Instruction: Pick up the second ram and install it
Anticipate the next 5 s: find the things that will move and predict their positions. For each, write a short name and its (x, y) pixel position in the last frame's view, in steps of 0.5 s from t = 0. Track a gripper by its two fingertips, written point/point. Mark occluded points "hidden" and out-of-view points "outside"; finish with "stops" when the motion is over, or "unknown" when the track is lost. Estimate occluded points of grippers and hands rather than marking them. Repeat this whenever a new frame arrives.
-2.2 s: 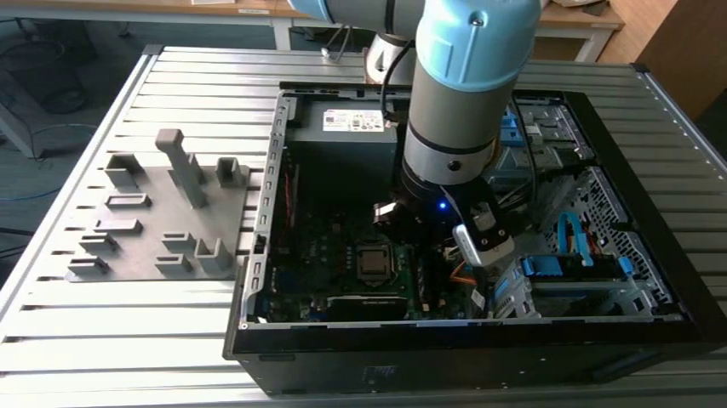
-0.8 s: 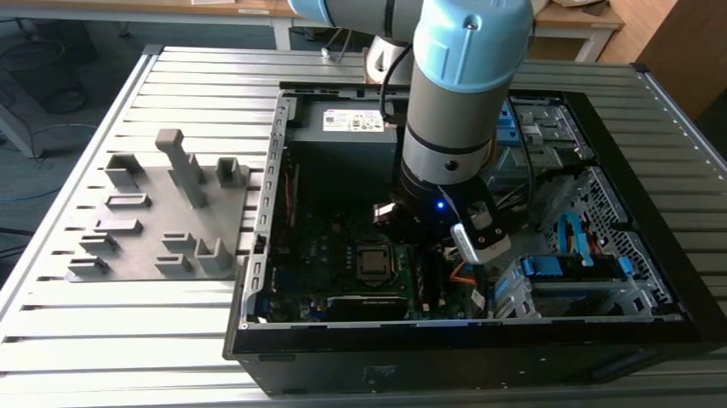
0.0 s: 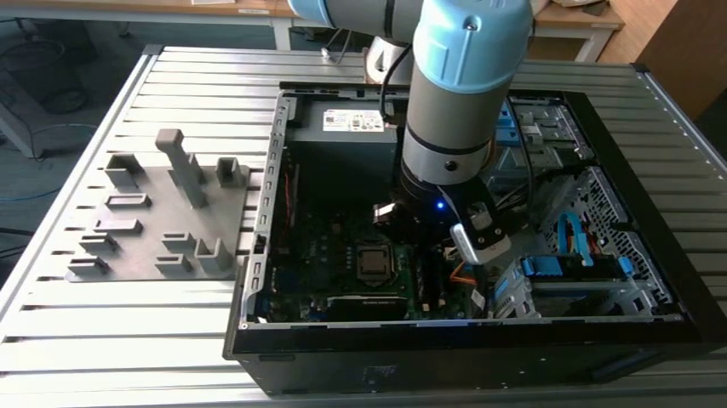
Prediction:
gripper: (420, 254)/(417, 254) (422, 254)/(419, 254) (423, 254)/(420, 254) (423, 255)/(420, 255) (423, 256)/(420, 256) (422, 257)/(420, 257) (423, 257)/(420, 257) (423, 257)/(420, 257) (426, 257)/(418, 257) (428, 249)/(420, 249) (430, 239)/(425, 239)

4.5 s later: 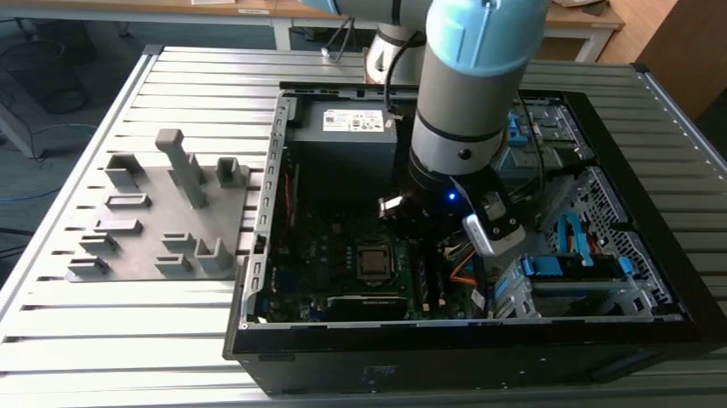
gripper: (428, 249)/(420, 249) (430, 239)/(425, 239) (429, 231)/(429, 231) (429, 231)/(429, 231) (429, 231)/(429, 231) (429, 232)/(429, 232) (427, 231)/(427, 231) (425, 228)/(425, 228) (422, 226)/(422, 226) (421, 222)/(421, 222) (420, 219)/(420, 219)

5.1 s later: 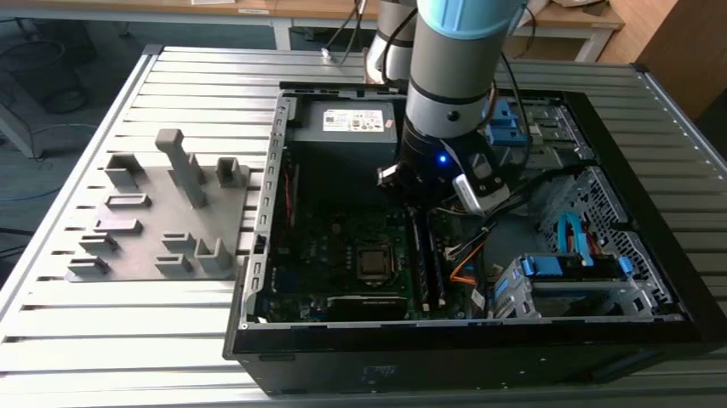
gripper: (420, 218)/(419, 218) (419, 217)/(419, 217) (418, 219)/(418, 219) (419, 215)/(419, 215) (420, 219)/(420, 219) (422, 230)/(422, 230) (424, 241)/(423, 241) (425, 253)/(425, 253) (426, 261)/(426, 261) stops

